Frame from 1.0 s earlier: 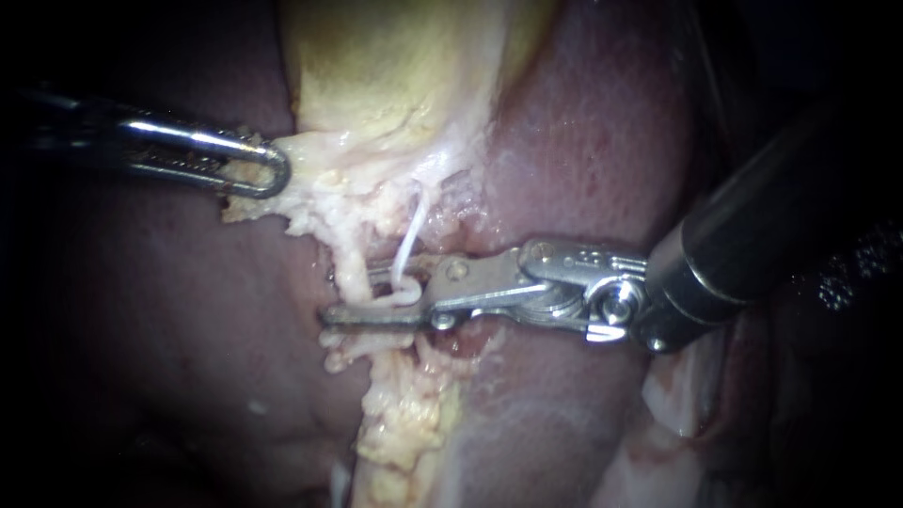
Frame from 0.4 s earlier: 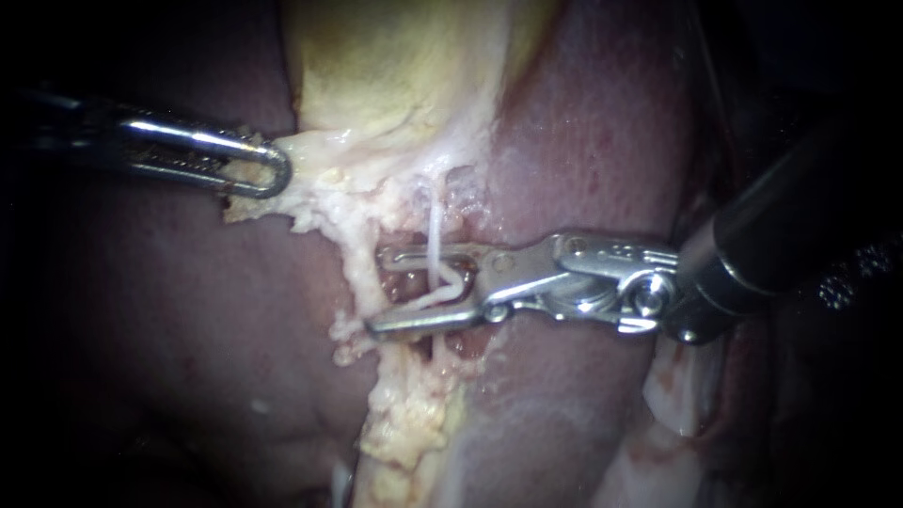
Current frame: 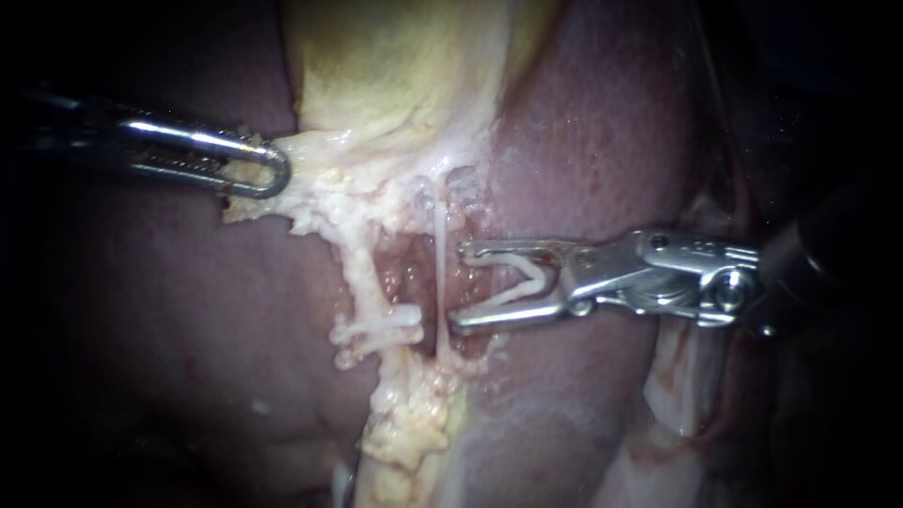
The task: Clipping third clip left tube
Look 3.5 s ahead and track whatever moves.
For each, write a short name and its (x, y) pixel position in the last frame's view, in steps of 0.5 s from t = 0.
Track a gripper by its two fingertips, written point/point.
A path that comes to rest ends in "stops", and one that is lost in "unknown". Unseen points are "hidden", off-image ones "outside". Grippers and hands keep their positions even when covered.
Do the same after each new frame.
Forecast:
white surgical clip: (504, 284) (532, 286) (474, 286) (467, 282) (435, 292) (394, 293) (351, 291) (355, 290)
right gripper: (460, 251)/(451, 322) (484, 248)/(477, 329) (425, 250)/(416, 333) (420, 244)/(414, 321) (387, 259)/(385, 337) (343, 262)/(342, 340) (298, 261)/(298, 339) (299, 258)/(296, 336)

